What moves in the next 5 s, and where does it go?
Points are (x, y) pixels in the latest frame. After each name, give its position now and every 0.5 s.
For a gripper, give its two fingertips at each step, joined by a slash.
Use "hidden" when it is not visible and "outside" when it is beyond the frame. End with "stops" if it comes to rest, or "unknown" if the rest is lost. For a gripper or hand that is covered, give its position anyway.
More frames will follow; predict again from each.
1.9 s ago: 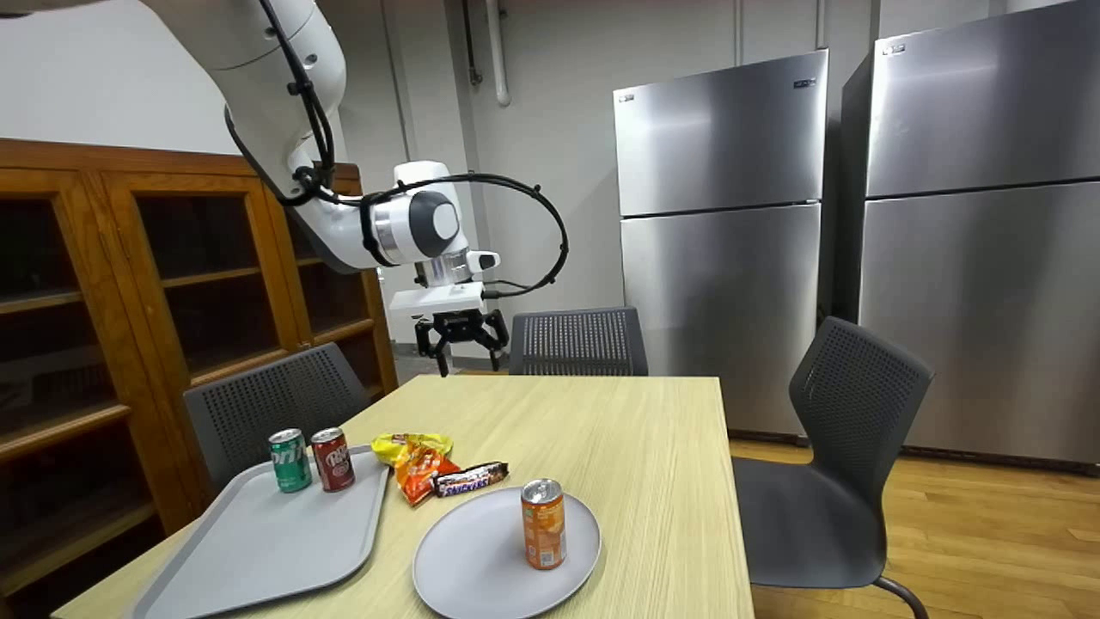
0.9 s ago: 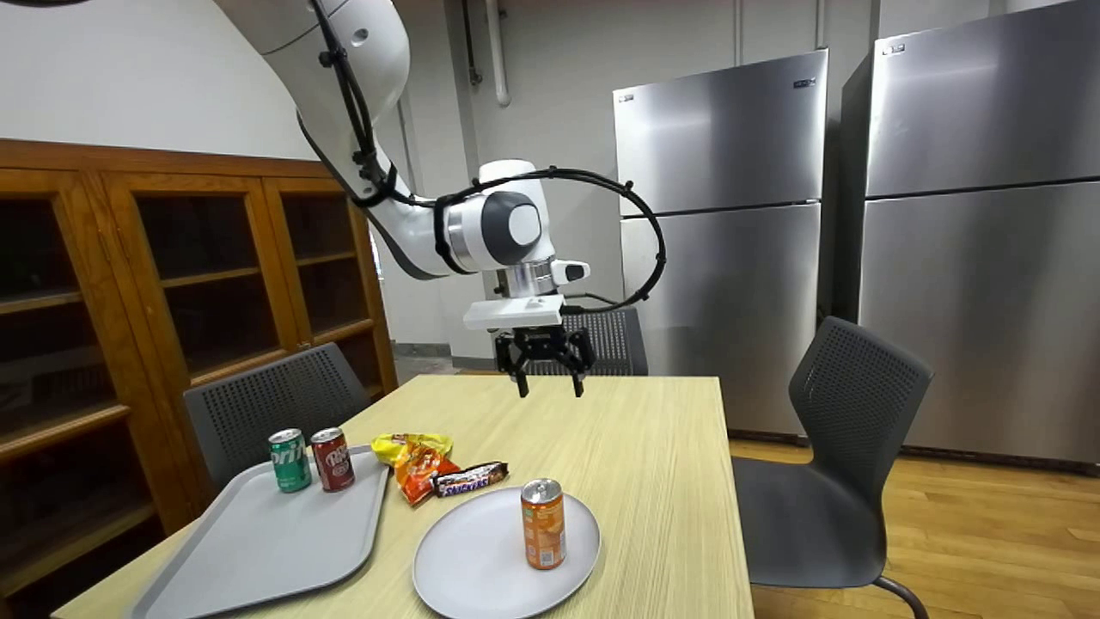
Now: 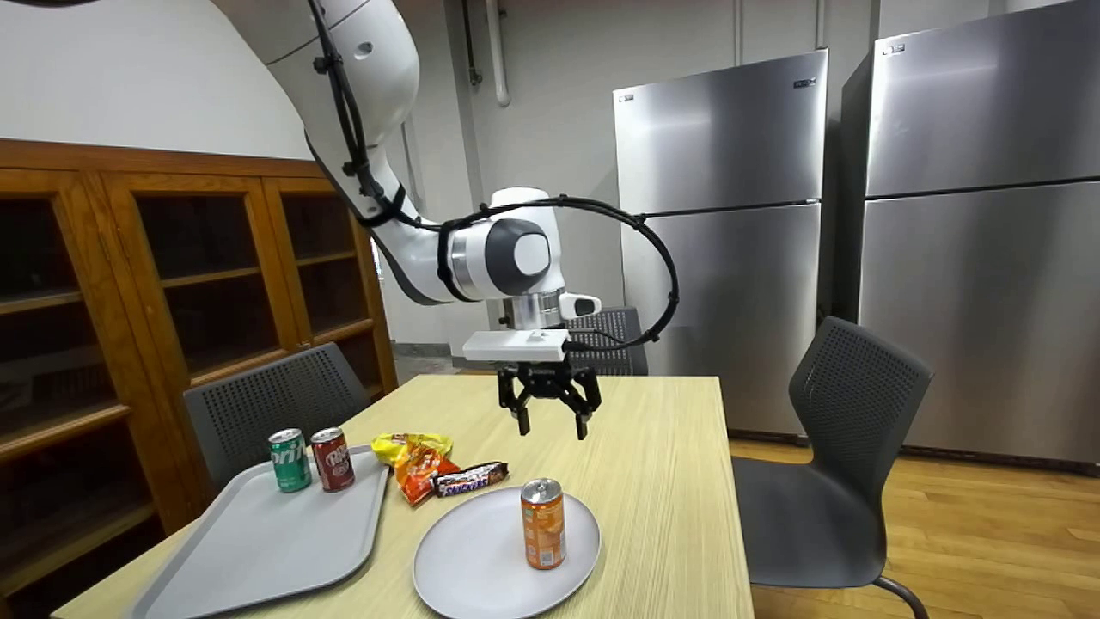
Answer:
orange soda can: (543, 524) (543, 524) (543, 524) (543, 524) (543, 524) (543, 524) (543, 524) (543, 523) (531, 507) (492, 485) (441, 480)
gripper: (583, 436)/(528, 434) (574, 467)/(519, 461) (572, 487)/(516, 479) (570, 503)/(514, 494) (567, 515)/(510, 505) (569, 514)/(512, 504) (570, 512)/(513, 502) (561, 514)/(523, 508) (549, 498)/(512, 492) (508, 474)/(472, 471) (447, 462)/(410, 462)

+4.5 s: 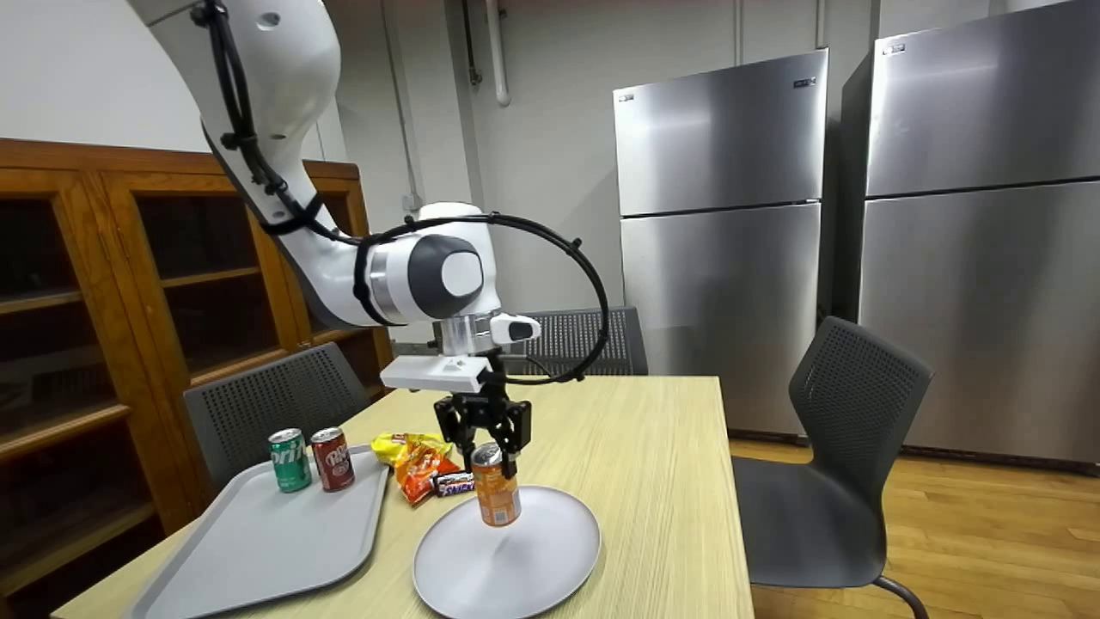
orange soda can: (495, 485) (444, 480) (393, 475) (347, 471) (320, 475) (294, 485) (285, 495) (291, 502) (302, 502) (319, 495) (326, 493)
gripper: (511, 476)/(475, 472) (451, 463)/(414, 462) (398, 455)/(359, 458) (364, 455)/(323, 461) (341, 456)/(296, 466) (314, 465)/(267, 479) (307, 473)/(261, 489) (312, 479)/(268, 495) (323, 478)/(282, 494) (338, 472)/(301, 490) (345, 468)/(304, 488)

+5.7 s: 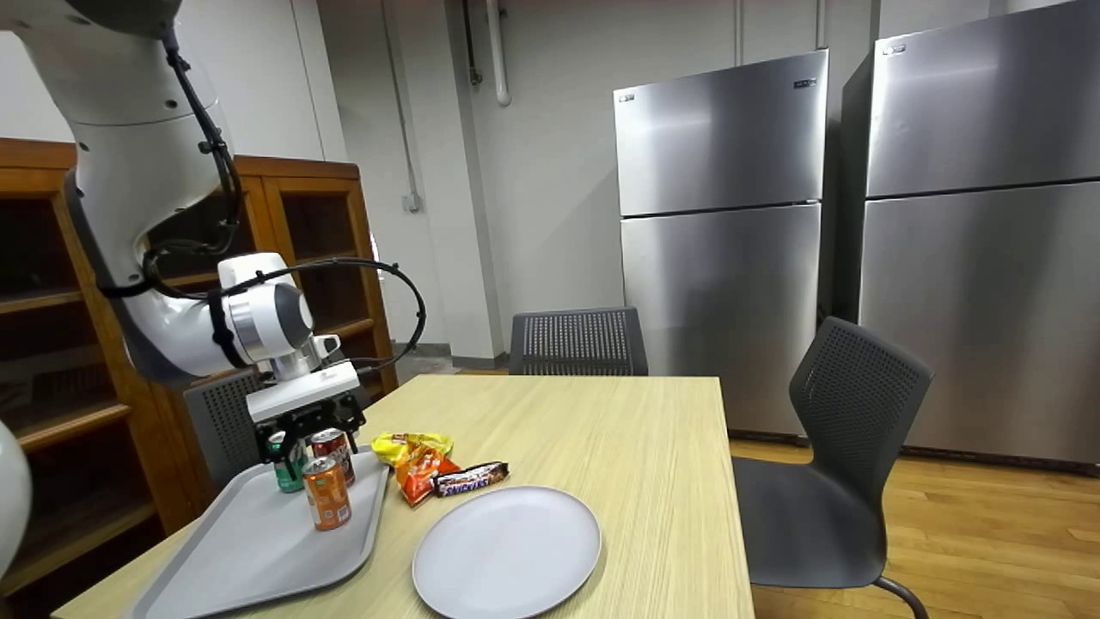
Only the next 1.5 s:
gripper: (353, 450)/(298, 475) (360, 430)/(306, 453) (373, 422)/(317, 444) (387, 417)/(330, 437)

